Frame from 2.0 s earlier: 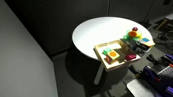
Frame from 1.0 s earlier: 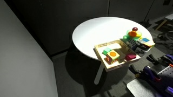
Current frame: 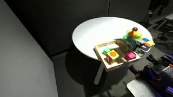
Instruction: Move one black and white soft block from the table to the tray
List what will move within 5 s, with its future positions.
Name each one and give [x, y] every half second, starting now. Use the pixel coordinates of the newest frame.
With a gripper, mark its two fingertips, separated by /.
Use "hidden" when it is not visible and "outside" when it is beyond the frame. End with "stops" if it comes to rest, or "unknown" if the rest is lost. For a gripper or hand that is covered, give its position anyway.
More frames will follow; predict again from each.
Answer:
gripper: [159, 16]/[151, 18] [155, 20]/[147, 23] [155, 20]/[147, 23] [153, 21]/[146, 24] [148, 26]/[141, 29] [144, 30]/[137, 33] [140, 34]/[134, 37] [137, 36]/[130, 40] [136, 38]/[129, 41] [136, 39]/[129, 42] [136, 40]/[130, 43]

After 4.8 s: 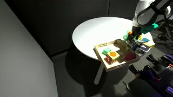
black and white patterned soft block: [132, 45] [132, 45] [132, 45] [132, 45] [132, 45] [131, 43] [130, 43] [129, 42] [128, 45] [127, 47] [126, 48]
gripper: [136, 40]/[130, 43] [136, 40]/[129, 43] [135, 41]/[130, 44] [133, 42]/[132, 43] [133, 42]/[132, 42] [132, 40]/[131, 40] [132, 38]/[131, 38] [130, 38]/[129, 39] [129, 40]/[128, 41] [127, 44]/[126, 45] [126, 45]/[126, 45]

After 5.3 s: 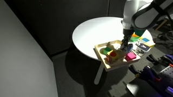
black and white patterned soft block: [126, 48] [125, 47] [124, 47] [121, 45] [117, 45] [113, 46] [111, 47] stops
gripper: [126, 45]/[126, 45] [126, 45]/[126, 45] [124, 44]/[123, 44] [121, 41]/[120, 42] [117, 41]/[117, 41] [113, 43]/[112, 43] [112, 43]/[110, 45] [112, 41]/[108, 46] [113, 40]/[108, 46] [117, 41]/[111, 45] [124, 40]/[117, 45]

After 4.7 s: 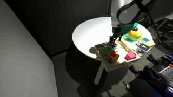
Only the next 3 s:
gripper: [120, 41]/[113, 45] [127, 39]/[119, 44] [132, 36]/[124, 42] [136, 32]/[126, 37] [139, 29]/[129, 34] stops

